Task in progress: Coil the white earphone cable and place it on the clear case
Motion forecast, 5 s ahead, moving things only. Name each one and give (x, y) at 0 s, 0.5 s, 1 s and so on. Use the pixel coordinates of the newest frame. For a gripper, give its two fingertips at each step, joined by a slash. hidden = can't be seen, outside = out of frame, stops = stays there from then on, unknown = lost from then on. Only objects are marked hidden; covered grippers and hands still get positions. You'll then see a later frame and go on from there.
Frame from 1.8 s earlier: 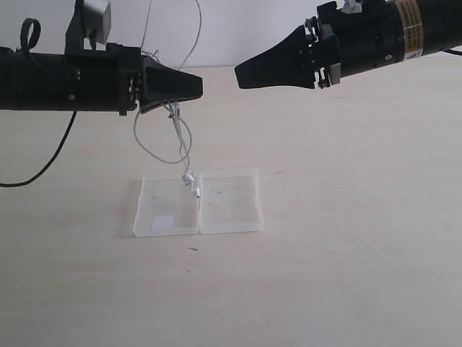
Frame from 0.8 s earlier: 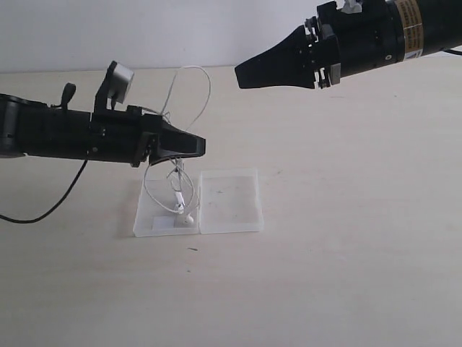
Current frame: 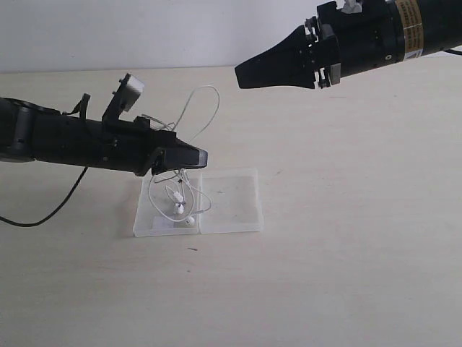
white earphone cable: (182, 168) (185, 173) (188, 177) (190, 180) (200, 178) (209, 183) (209, 187) (209, 195) (212, 197) (220, 200) (223, 200)
robot's left gripper: (208, 159)/(208, 159) (206, 170)/(206, 170) (214, 186)/(214, 186) (216, 179)/(216, 179) (233, 174)/(233, 174) (232, 187)/(237, 188) (224, 192)/(242, 200) (220, 177)/(245, 192) (219, 160)/(244, 177) (223, 154)/(245, 177) (219, 145)/(245, 175)

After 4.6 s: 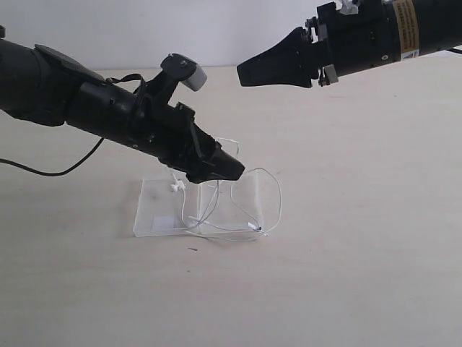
robot's left gripper: (222, 153)/(245, 176) (221, 145)/(247, 174) (245, 136)/(258, 182) (224, 92)/(241, 133) (202, 99)/(209, 125) (183, 128)/(192, 157) (192, 124)/(201, 150) (185, 79)/(185, 79) (96, 65)/(96, 65) outside outside
robot's right gripper: (232, 79)/(243, 74) (233, 81)/(245, 80) (233, 80)/(246, 80) (236, 77)/(253, 77) (237, 76)/(255, 76) (241, 75)/(259, 76) (243, 76)/(261, 73) (270, 16)/(271, 16) (346, 13)/(346, 13) (420, 15)/(420, 15) (395, 99)/(395, 99)

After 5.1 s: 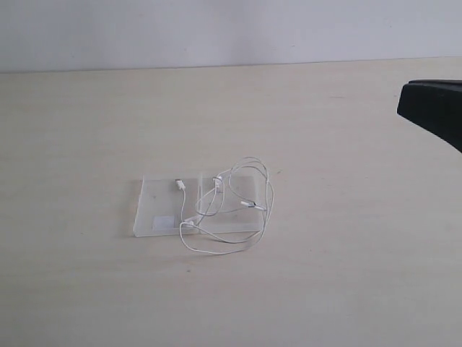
robot's right gripper: (395, 100)/(395, 100) (394, 100)/(394, 100) (394, 101)/(395, 100) (394, 101)/(395, 100) (394, 101)/(395, 100) (394, 101)/(395, 100) (394, 101)/(395, 100) (394, 101)/(395, 100) (439, 70)/(440, 70) outside outside

